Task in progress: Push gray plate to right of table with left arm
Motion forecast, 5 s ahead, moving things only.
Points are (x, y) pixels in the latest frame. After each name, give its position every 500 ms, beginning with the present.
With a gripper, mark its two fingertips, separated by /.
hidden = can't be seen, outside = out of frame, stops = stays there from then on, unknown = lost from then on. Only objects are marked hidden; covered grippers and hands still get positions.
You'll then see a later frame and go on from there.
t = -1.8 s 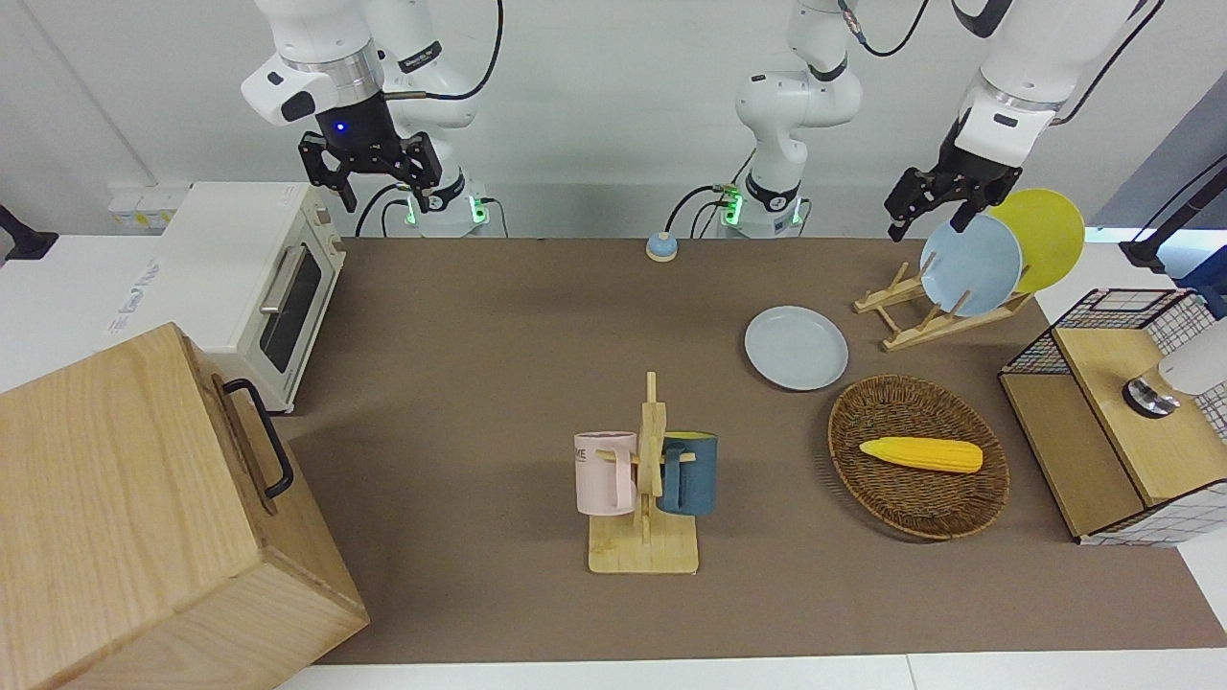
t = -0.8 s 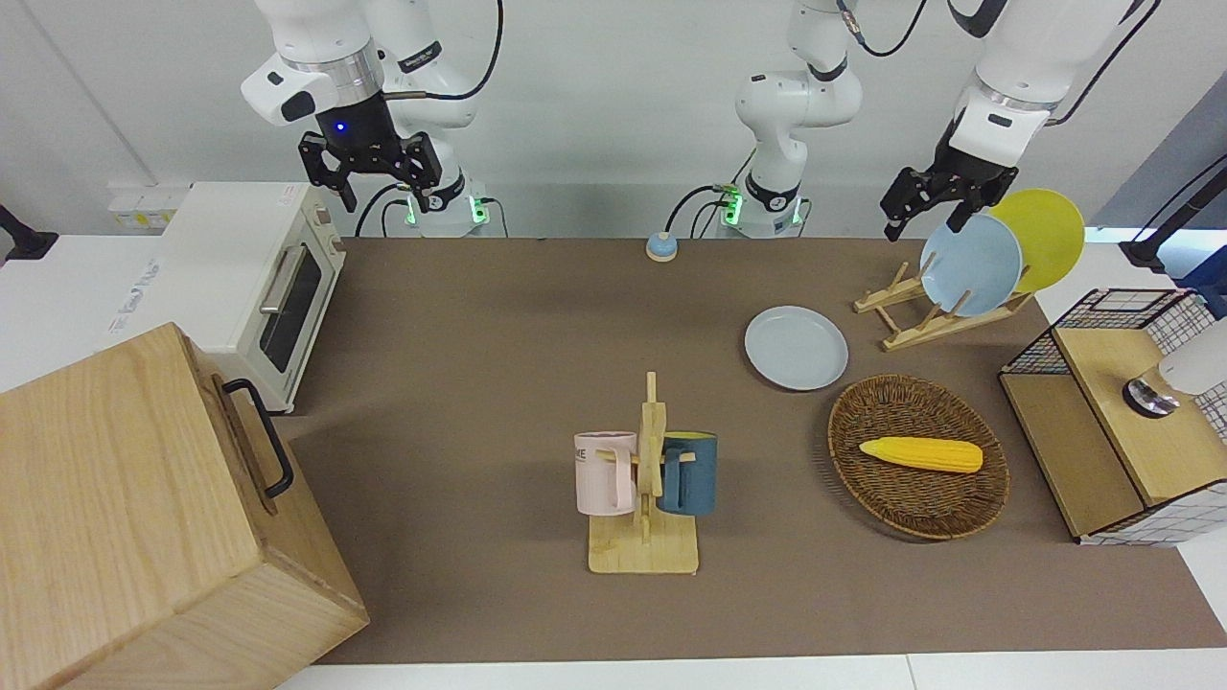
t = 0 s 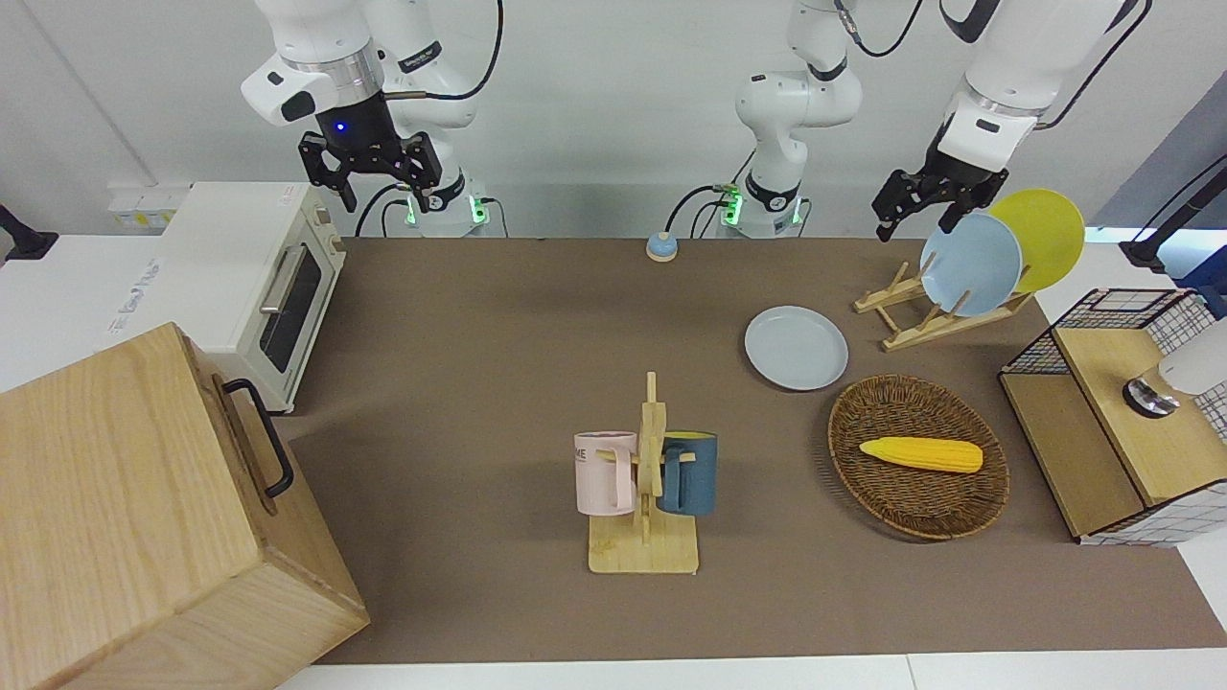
gray plate: (796, 347) (796, 347) (796, 347) (796, 347) (796, 347) (797, 346) (796, 345) (782, 345) (722, 344) (674, 341) (653, 340)
right gripper: (884, 240)/(945, 232) (859, 267)/(915, 259) (844, 297)/(890, 288) (830, 322)/(848, 315) (820, 326)/(828, 320) (822, 328)/(827, 322) (822, 330)/(826, 324) (812, 331)/(816, 325) (756, 332)/(758, 326) (706, 328)/(710, 322) (687, 326)/(691, 320)

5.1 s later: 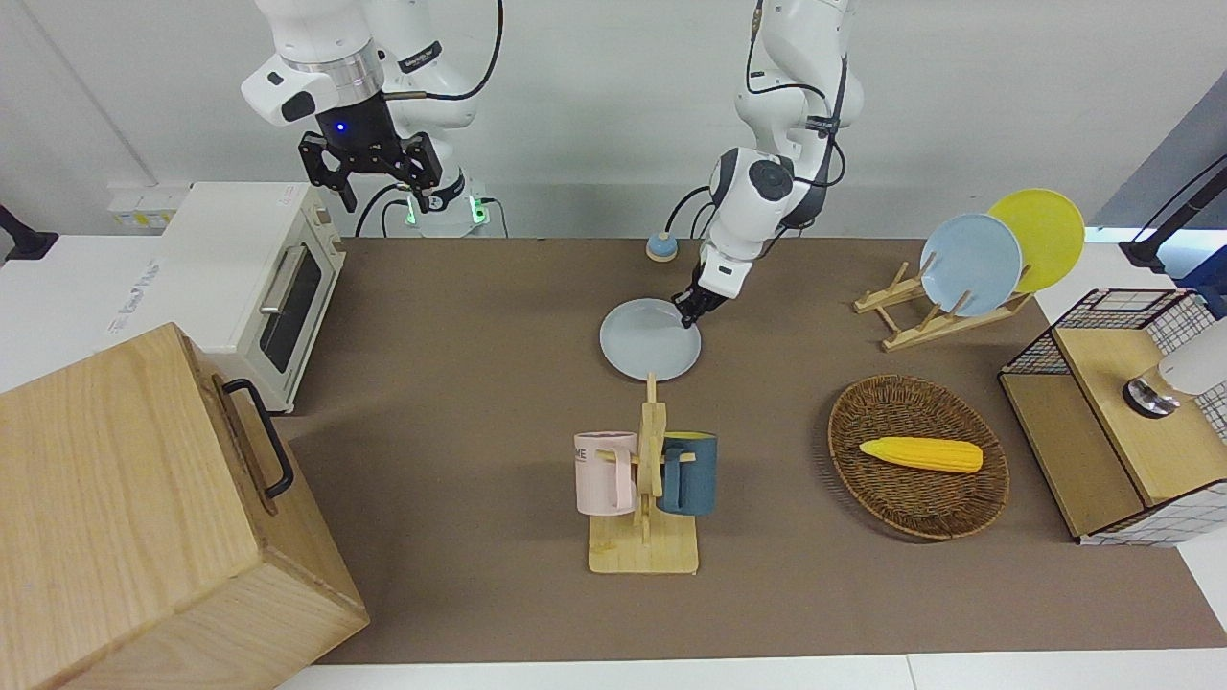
gray plate: (650, 339) (616, 339) (582, 339) (558, 340) stops
right gripper: (684, 326)/(688, 320) (651, 324)/(654, 319) (617, 323)/(621, 317) (592, 324)/(596, 317) (584, 330)/(589, 320) (602, 332)/(608, 321) (671, 327)/(678, 318) (746, 318)/(756, 310) (834, 302)/(851, 292) (872, 290)/(901, 278) (892, 280)/(936, 265)

